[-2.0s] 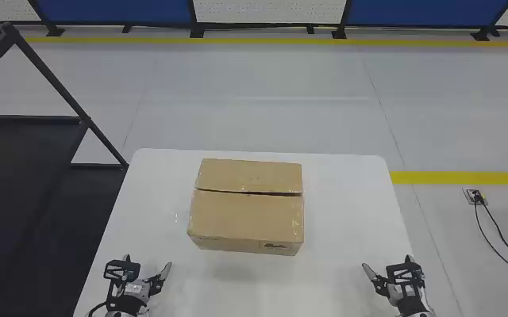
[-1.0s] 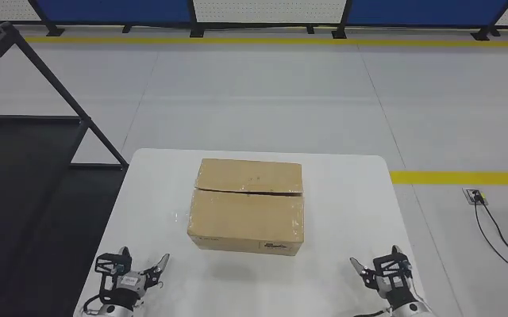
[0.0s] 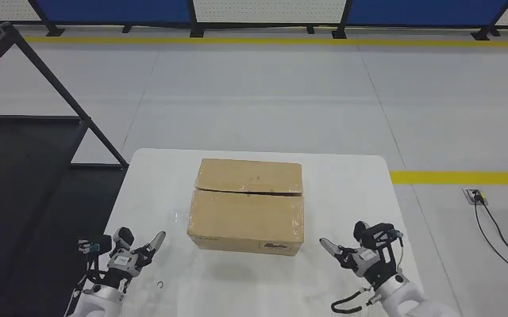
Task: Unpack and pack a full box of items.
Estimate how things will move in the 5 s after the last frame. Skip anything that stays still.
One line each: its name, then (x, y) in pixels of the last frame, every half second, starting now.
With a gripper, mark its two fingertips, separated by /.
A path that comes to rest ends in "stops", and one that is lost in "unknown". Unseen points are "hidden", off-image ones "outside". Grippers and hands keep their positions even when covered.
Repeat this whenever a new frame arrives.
cardboard box: (247, 207) (247, 207) (247, 207) (247, 207) (247, 208) (246, 220) stops
robot's left gripper: (123, 230)/(165, 234) (147, 223)/(178, 225) (147, 214)/(176, 211) (148, 213)/(174, 208) (157, 214)/(184, 213) (170, 227)/(197, 240) (172, 233)/(202, 248) (172, 233)/(202, 248) (176, 234)/(206, 252) stops
robot's right gripper: (317, 243)/(358, 225) (326, 224)/(339, 206) (311, 219)/(322, 205) (309, 210)/(302, 200) (311, 253)/(293, 230) (300, 290)/(290, 258) (313, 271)/(295, 244) (313, 271)/(295, 244) (305, 218)/(291, 218) (303, 195)/(290, 208) (290, 176)/(288, 195)

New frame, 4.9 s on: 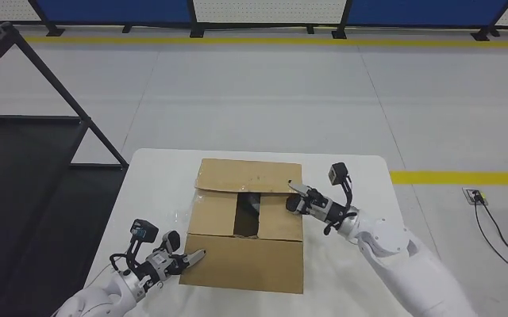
robot's left gripper: (175, 234)/(205, 252) (175, 234)/(205, 253) (175, 234)/(205, 252) (175, 234)/(205, 253) (175, 234)/(205, 253) (175, 234)/(205, 253) (174, 233)/(204, 250) (151, 222)/(182, 232) (153, 224)/(184, 233) (166, 225)/(199, 240) (164, 214)/(199, 221)
robot's right gripper: (291, 181)/(289, 200) (293, 147)/(282, 168) (290, 143)/(281, 166) (285, 114)/(285, 142) (266, 122)/(277, 150) (262, 126)/(277, 153) (254, 119)/(258, 145) (236, 157)/(251, 178) (222, 168)/(238, 188) (210, 151)/(220, 175) (188, 156)/(198, 181)

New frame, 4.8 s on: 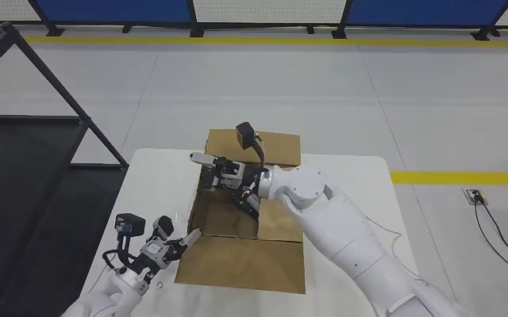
robot's left gripper: (166, 219)/(201, 231) (157, 212)/(192, 217) (130, 219)/(164, 216) (137, 230)/(174, 226) (137, 226)/(173, 223) (136, 226)/(170, 225) (136, 227)/(171, 229) (137, 229)/(170, 237) (137, 223)/(169, 230) (149, 212)/(180, 223) (219, 203)/(255, 204)
robot's right gripper: (193, 155)/(204, 178) (194, 151)/(200, 176) (230, 134)/(224, 158) (249, 134)/(238, 159) (253, 135)/(241, 159) (251, 131)/(241, 157) (253, 130)/(242, 156) (254, 125)/(245, 151) (259, 128)/(246, 152) (305, 161)/(282, 172) (377, 214)/(336, 210)

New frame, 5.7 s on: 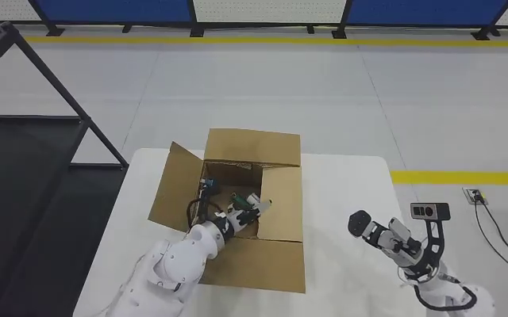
cardboard box: (240, 210) (245, 210) (249, 210) (252, 210) stops
robot's left gripper: (239, 210)/(272, 201) (263, 210)/(292, 204) (276, 199)/(308, 198) (311, 186)/(352, 187) (330, 191)/(371, 190) (303, 168)/(345, 172) (207, 185)/(243, 190) (139, 214)/(158, 213) (139, 214)/(158, 213) (100, 214)/(106, 202) (47, 218)/(34, 201)
robot's right gripper: (396, 224)/(350, 217) (409, 235)/(362, 226) (401, 245)/(354, 234) (395, 258)/(350, 244) (385, 241)/(347, 230) (363, 219)/(348, 220) (352, 218)/(344, 223) (334, 219)/(334, 226) (334, 216)/(333, 223) (287, 226)/(305, 211) (255, 221)/(289, 196)

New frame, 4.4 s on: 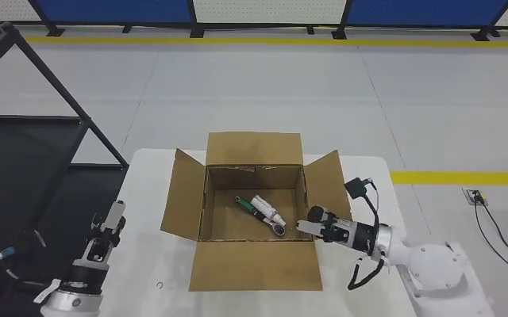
robot's left gripper: (111, 214)/(120, 203) (49, 218)/(37, 201) (49, 219)/(35, 201) (56, 218)/(43, 202) (45, 224)/(25, 209) (44, 225)/(23, 213) (40, 226)/(16, 214) (35, 228)/(10, 215) (34, 228)/(10, 215) (32, 228)/(7, 215) (37, 227)/(13, 214)
robot's right gripper: (297, 227)/(310, 214) (259, 224)/(291, 198) (255, 216)/(290, 193) (240, 220)/(272, 188) (251, 212)/(269, 195) (253, 217)/(279, 193) (261, 214)/(277, 200) (261, 217)/(276, 204) (263, 223)/(278, 211) (262, 225)/(276, 215) (260, 217)/(266, 212)

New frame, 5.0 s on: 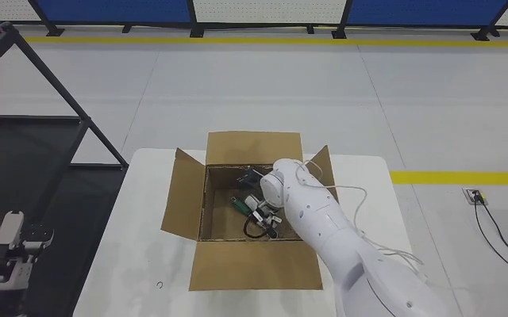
white plastic bottle: (261, 210) (252, 201) (239, 190) (248, 188) (307, 185) (383, 183) (396, 226) (367, 239) (366, 242) stops
robot's left gripper: (37, 227)/(13, 214) (41, 225)/(18, 213) (60, 219)/(42, 208) (73, 215)/(59, 205) (84, 214)/(74, 204) (109, 211)/(105, 202) (124, 211)/(126, 206) (124, 211)/(126, 206) (124, 211)/(126, 206) (124, 211)/(126, 206) (106, 209)/(104, 200)
robot's right gripper: (260, 217)/(266, 212) (252, 209)/(258, 204) (240, 196)/(245, 190) (248, 204)/(255, 197) (305, 183)/(315, 179) (372, 191)/(384, 192) (388, 232)/(398, 234) (365, 249)/(374, 250) (364, 250)/(377, 252) (365, 245)/(385, 248) (351, 209)/(396, 202)

